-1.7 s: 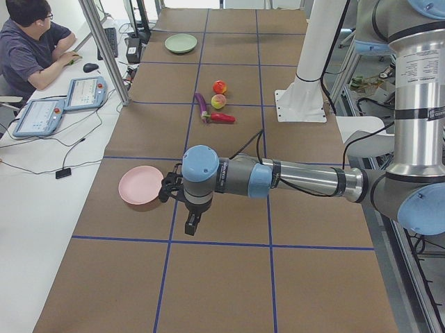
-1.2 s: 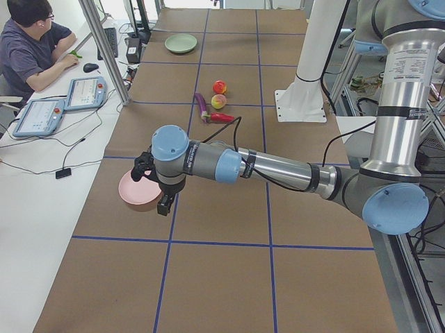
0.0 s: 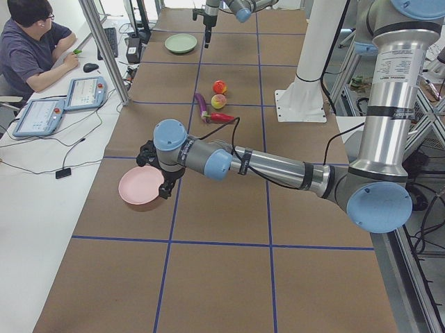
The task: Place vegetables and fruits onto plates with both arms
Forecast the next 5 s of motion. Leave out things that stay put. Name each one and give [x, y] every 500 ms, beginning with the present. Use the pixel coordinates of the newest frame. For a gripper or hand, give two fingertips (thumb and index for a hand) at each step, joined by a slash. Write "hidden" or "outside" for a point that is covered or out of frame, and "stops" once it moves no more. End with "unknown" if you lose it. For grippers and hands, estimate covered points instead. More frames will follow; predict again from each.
red round fruit: [220, 87] [220, 87] [220, 87] [216, 82] [209, 75] [203, 67] [197, 57] [191, 46] [186, 37] stops
hand (person's right) on the left: [74, 53]/[79, 58] [60, 43]/[65, 42] [46, 33]/[52, 26] [38, 29]/[43, 21] [33, 30]/[37, 20] [28, 30]/[30, 20] [27, 31]/[28, 20] [29, 31]/[29, 22] [31, 32]/[30, 23] [31, 31]/[33, 21] [31, 30]/[36, 19]
robot's left gripper: [168, 194]/[180, 174] [170, 193]/[181, 173] [170, 193]/[181, 173] [170, 193]/[181, 173] [170, 193]/[181, 173] [169, 188]/[180, 168] [167, 167]/[176, 149] [167, 166]/[176, 148] [168, 157]/[176, 139] [185, 137]/[190, 123] [207, 125]/[210, 113]
robot's right gripper: [206, 49]/[206, 43] [209, 74]/[210, 65] [213, 89]/[214, 80] [218, 94]/[219, 84] [219, 93]/[220, 85] [206, 80]/[207, 72] [193, 55]/[192, 48] [186, 44]/[185, 38] [186, 42]/[185, 36] [181, 41]/[181, 35] [177, 40]/[177, 34]

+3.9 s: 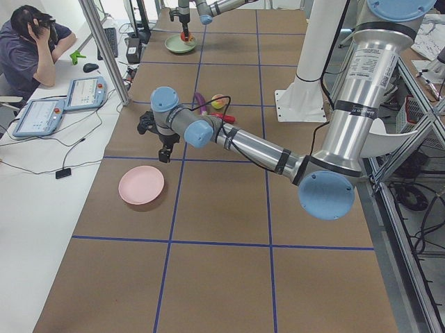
red chili pepper: [221, 118] [221, 118] [221, 118] [221, 118] [221, 118] [215, 117] [204, 117] [190, 122] [166, 146] [152, 163] [146, 175]
hand (person's right) on the left: [31, 32]/[29, 23] [31, 31]/[32, 21] [31, 30]/[35, 20] [31, 29]/[37, 19] [31, 29]/[37, 18] [33, 29]/[39, 19] [36, 29]/[43, 22] [39, 29]/[46, 23] [44, 30]/[48, 23] [47, 31]/[50, 23] [48, 32]/[51, 24]
robot's left gripper: [167, 161]/[176, 143] [179, 142]/[184, 127] [203, 127]/[206, 114] [214, 124]/[217, 112] [217, 121]/[218, 113] [217, 120]/[218, 116] [209, 117]/[210, 113] [186, 121]/[187, 117] [161, 144]/[164, 140] [143, 171]/[147, 167] [135, 179]/[144, 169]
robot's right gripper: [187, 42]/[185, 36] [182, 42]/[181, 35] [178, 41]/[178, 34] [175, 39]/[176, 33] [175, 39]/[176, 33] [174, 38]/[176, 32] [176, 40]/[178, 34] [184, 55]/[187, 49] [197, 67]/[201, 59] [208, 82]/[212, 74] [215, 94]/[219, 85]

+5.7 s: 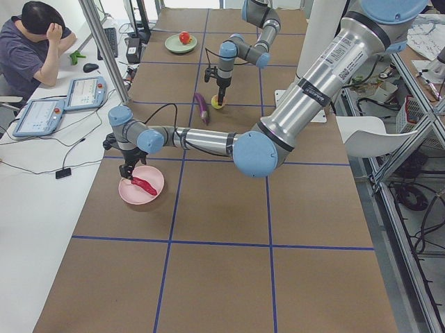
yellow-pink peach: [218, 101] [217, 100] [214, 97] [199, 72] [183, 47] [175, 37] [178, 39] [182, 42] [184, 45] stops
hand (person's right) on the left: [47, 33]/[51, 24] [43, 32]/[47, 23] [38, 31]/[43, 22] [35, 33]/[35, 24] [31, 34]/[28, 26] [38, 31]/[40, 23] [40, 32]/[41, 23] [41, 33]/[41, 23] [44, 34]/[43, 24] [49, 35]/[52, 25] [44, 33]/[47, 24]
robot's left gripper: [132, 179]/[144, 165] [132, 179]/[144, 165] [132, 179]/[144, 164] [133, 169]/[143, 155] [149, 151]/[156, 137] [169, 126]/[173, 112] [182, 111]/[185, 98] [189, 107]/[195, 95] [190, 103]/[201, 94] [197, 105]/[210, 98] [197, 108]/[210, 102]
robot's right gripper: [220, 106]/[222, 96] [220, 108]/[221, 97] [216, 104]/[217, 95] [201, 85]/[202, 77] [186, 55]/[186, 48] [179, 43]/[178, 37] [180, 40]/[179, 34] stops

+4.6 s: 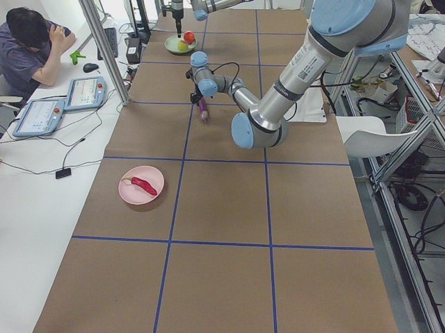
purple eggplant: [202, 107] [202, 107] [202, 107] [198, 108] [188, 111] [177, 115] [166, 128] [154, 149] [142, 170] stops
hand (person's right) on the left: [50, 35]/[54, 26] [43, 33]/[47, 23] [37, 32]/[40, 21] [31, 31]/[34, 20] [30, 31]/[32, 20] [28, 31]/[30, 21] [27, 32]/[30, 24] [28, 35]/[31, 27] [28, 37]/[33, 30] [31, 37]/[37, 30] [35, 37]/[41, 30]
robot's left gripper: [198, 105]/[210, 98] [197, 108]/[209, 102] [197, 111]/[209, 105] [199, 114]/[209, 109] [200, 110]/[205, 107] [188, 116]/[193, 113] [167, 137]/[171, 133] [148, 166]/[153, 162] [141, 174]/[150, 167] [137, 177]/[152, 165] [136, 184]/[150, 168]
robot's right gripper: [180, 39]/[179, 32] [180, 39]/[179, 32] [180, 39]/[179, 32] [180, 39]/[179, 32] [180, 39]/[179, 32] [180, 39]/[179, 32] [179, 38]/[178, 31] [180, 37]/[179, 30] [185, 27]/[184, 22] [191, 18]/[190, 13] [200, 6]/[199, 1]

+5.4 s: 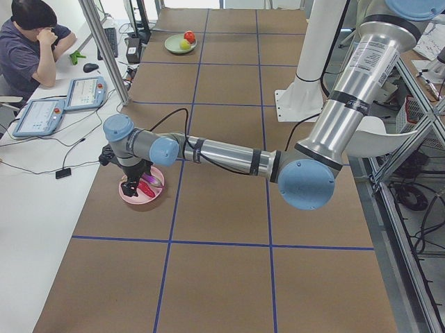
robot's left gripper: [136, 196]/[149, 177] [147, 221]/[157, 198] [183, 229]/[190, 204] [196, 230]/[202, 205] [195, 229]/[202, 204] [195, 227]/[201, 203] [195, 229]/[201, 204] stops
robot's right gripper: outside [214, 2]/outside [214, 6]/[213, 1] stops

